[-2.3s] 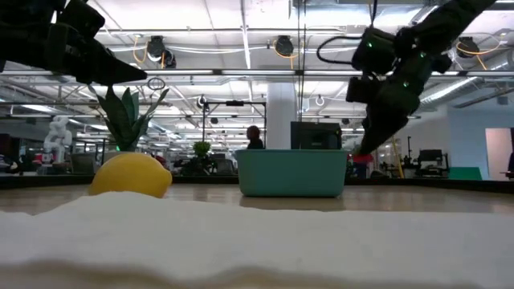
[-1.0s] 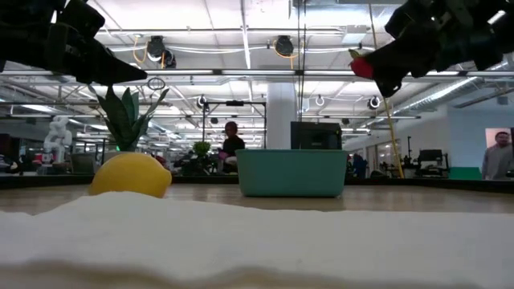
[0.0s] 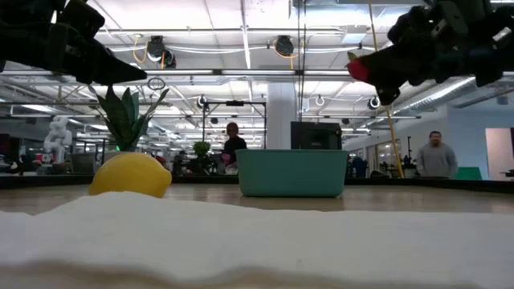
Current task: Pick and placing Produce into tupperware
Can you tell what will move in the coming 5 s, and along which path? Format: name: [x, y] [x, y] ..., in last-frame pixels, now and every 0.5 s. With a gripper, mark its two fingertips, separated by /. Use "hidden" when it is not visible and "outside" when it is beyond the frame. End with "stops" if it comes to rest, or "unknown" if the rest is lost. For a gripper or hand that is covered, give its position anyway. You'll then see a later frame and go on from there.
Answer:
red strawberry: [359, 68] [330, 90] [307, 110] [312, 127] [309, 147] [306, 153] [308, 153] hidden hidden hidden hidden
robot's right gripper: [360, 66]/[355, 74] [324, 76]/[319, 83] [313, 107]/[310, 114] [320, 124]/[315, 130] [319, 141]/[310, 144] [321, 147]/[309, 147] [328, 147]/[315, 148] [323, 152]/[310, 152] [327, 169]/[316, 170] stops

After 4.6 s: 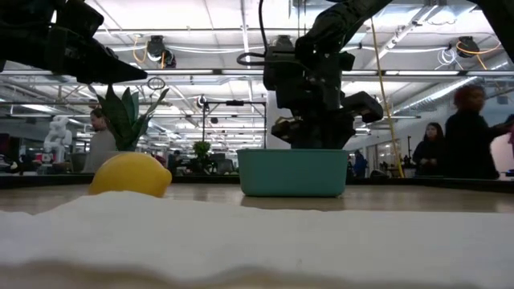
robot's right gripper: [329, 169]/[317, 170] [329, 169]/[317, 171] [330, 171]/[316, 172] [331, 170]/[314, 172] [323, 156]/[311, 157] [312, 157]/[312, 157] [304, 98]/[304, 98] [304, 33]/[304, 33] [327, 16]/[327, 16] [358, 19]/[358, 19] [372, 38]/[372, 38]

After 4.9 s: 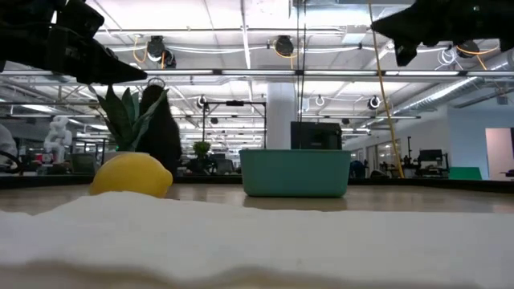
robot's left gripper: [147, 77]/[146, 77] [147, 77]/[147, 77] [147, 77]/[146, 77] [147, 77]/[146, 76] [148, 52]/[147, 52] [132, 1]/outside outside outside outside outside [147, 33]/[141, 29]
robot's right gripper: [374, 26]/[374, 26] [373, 55]/[373, 55] [373, 55]/[373, 55] [377, 60]/[377, 60] [377, 62]/[377, 62] [377, 64]/[377, 64] [377, 66]/[377, 66] [377, 67]/[377, 67] [377, 74]/[377, 74] [377, 78]/[377, 78] [377, 79]/[377, 79]

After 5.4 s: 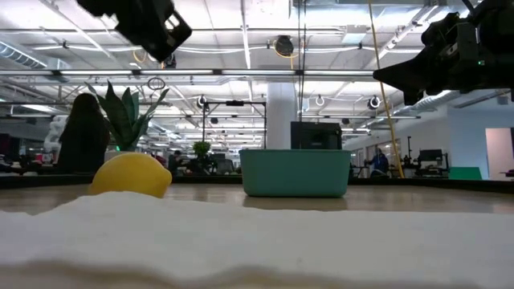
yellow lemon: [130, 180] [130, 180] [130, 180] [130, 180] [130, 180] [130, 180] [130, 180] [130, 180] [130, 180] [129, 180] [136, 147]
robot's left gripper: [161, 36]/[136, 14] [171, 8]/outside [168, 62]/[106, 15] [171, 101]/[107, 63] [171, 137]/[108, 109] [168, 138]/[102, 112] [168, 150]/[93, 128] [165, 188]/[88, 181] [175, 199]/[99, 202] [164, 201]/[105, 202] [151, 171]/[99, 166]

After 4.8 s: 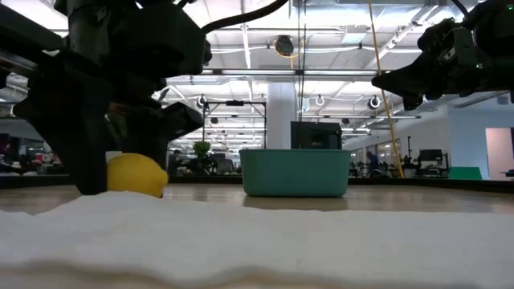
yellow lemon: [128, 180] [146, 98] [164, 51] [183, 58] [205, 61] [227, 64] [252, 61] [270, 95] [269, 113] [277, 119] [279, 125]
robot's left gripper: [146, 201]/[101, 200] [165, 106]/[125, 92] [184, 56]/[153, 37] [197, 63]/[183, 50] [216, 72]/[208, 61] [239, 75]/[233, 63] [263, 74]/[258, 60] [281, 109]/[277, 91] [274, 128]/[271, 109] [285, 134]/[281, 123] [292, 135]/[285, 124]

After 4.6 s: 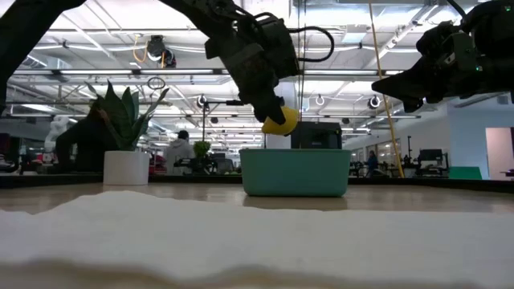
yellow lemon: [279, 120] [278, 126] [277, 131] [276, 136] [282, 143] [280, 144] hidden hidden hidden hidden hidden
robot's left gripper: [288, 133]/[281, 122] [292, 137]/[286, 127] [292, 142]/[286, 131] [285, 148]/[276, 138] [287, 156]/[279, 147] [286, 156]/[278, 147] [288, 161]/[281, 152] [286, 177]/[279, 171] [284, 180]/[276, 176] stops

